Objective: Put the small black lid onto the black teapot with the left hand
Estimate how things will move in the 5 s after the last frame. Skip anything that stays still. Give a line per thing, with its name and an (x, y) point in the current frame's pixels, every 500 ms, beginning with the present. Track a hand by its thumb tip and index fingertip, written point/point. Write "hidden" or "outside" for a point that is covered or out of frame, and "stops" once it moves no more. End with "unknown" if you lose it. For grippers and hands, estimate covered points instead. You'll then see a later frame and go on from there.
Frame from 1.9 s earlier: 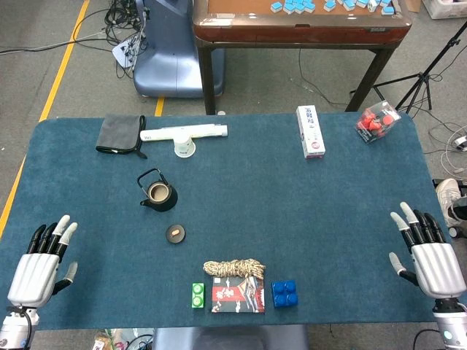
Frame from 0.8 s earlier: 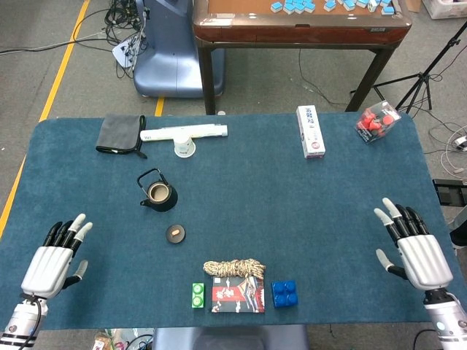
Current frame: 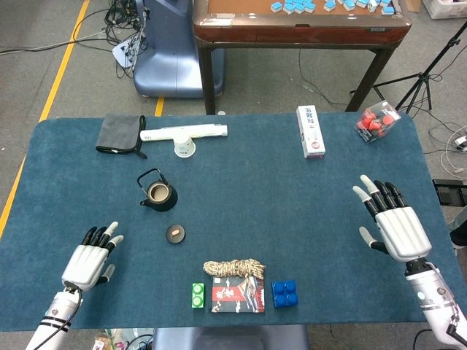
left hand: (113, 265)/(122, 237) (131, 266)/(140, 241) (137, 258)/(147, 234) (137, 254)/(145, 230) (143, 250)/(150, 229) (146, 248)/(153, 225) (153, 251)/(162, 228) (163, 253)/(175, 231) (171, 250)/(182, 228) (175, 247)/(185, 225) (176, 244)/(187, 222)
right hand: (361, 228)/(354, 187) (359, 225)/(352, 184) (361, 221)/(355, 181) (360, 219)/(353, 179) (362, 218)/(356, 178) (363, 216)/(357, 177) (363, 218)/(356, 178) (368, 219)/(362, 179) (373, 218)/(368, 178) (375, 216)/(370, 177) (375, 215)/(371, 175)

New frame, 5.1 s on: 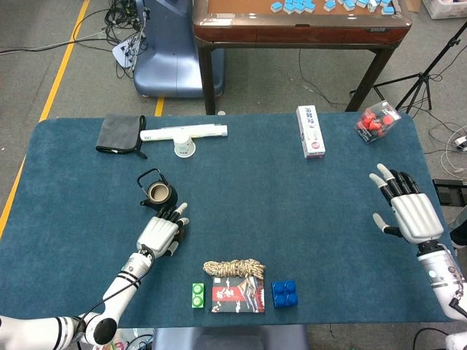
small black lid: (176, 233) (176, 233) (176, 233) (176, 233) (176, 233) (175, 235) (173, 238) (172, 239) (171, 240) (166, 233) (174, 220)
left hand: (177, 243)/(188, 221) (174, 243)/(185, 220) (173, 244)/(184, 221) (172, 245)/(183, 221) (171, 244)/(182, 222) (168, 246)/(179, 224) (167, 247)/(177, 226) (166, 248)/(175, 227) (164, 249)/(174, 228) (161, 244)/(171, 220) (167, 230)/(178, 207)
right hand: (375, 214)/(371, 174) (372, 214)/(368, 174) (371, 214)/(367, 175) (370, 214)/(365, 175) (369, 214)/(364, 175) (369, 214)/(364, 174) (368, 213)/(364, 174) (367, 213)/(361, 174) (363, 213)/(358, 174) (360, 214)/(355, 176) (364, 213)/(359, 174)

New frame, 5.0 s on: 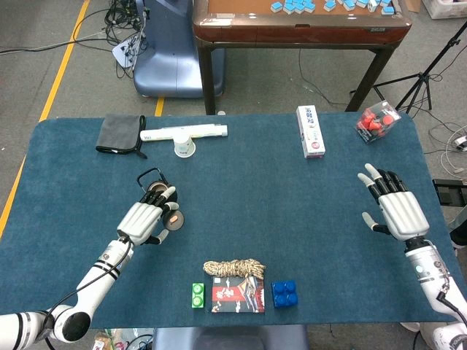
small black lid: (174, 220) (178, 210) (177, 198) (173, 190) (169, 186) (162, 184) (158, 185) (156, 186) (154, 187) (158, 191) (158, 191)
left hand: (167, 230)/(178, 207) (171, 220)/(182, 197) (171, 209)/(182, 186) (167, 201)/(178, 178) (163, 196)/(174, 174) (155, 195)/(167, 173) (151, 195)/(163, 174) (150, 196)/(161, 174) (148, 196)/(160, 175) (150, 197)/(161, 174) (150, 201)/(161, 177)
right hand: (364, 213)/(359, 174) (369, 210)/(366, 171) (368, 206)/(365, 167) (366, 205)/(364, 166) (361, 205)/(360, 166) (358, 204)/(355, 166) (355, 204)/(353, 166) (353, 204)/(351, 165) stops

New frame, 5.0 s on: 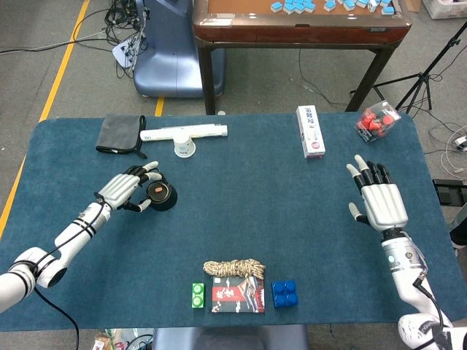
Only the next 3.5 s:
left hand: (150, 201)/(161, 177) (141, 206)/(151, 183) (138, 212)/(147, 191) (140, 213)/(149, 192) (143, 214)/(151, 194) (139, 218)/(147, 196) (121, 233)/(129, 209) (92, 255)/(97, 230)
right hand: (350, 204)/(348, 166) (349, 207)/(346, 168) (349, 207)/(346, 169) (351, 208)/(347, 169) (355, 208)/(352, 169) (357, 210)/(354, 171) (367, 224)/(364, 184) (382, 250)/(383, 210)

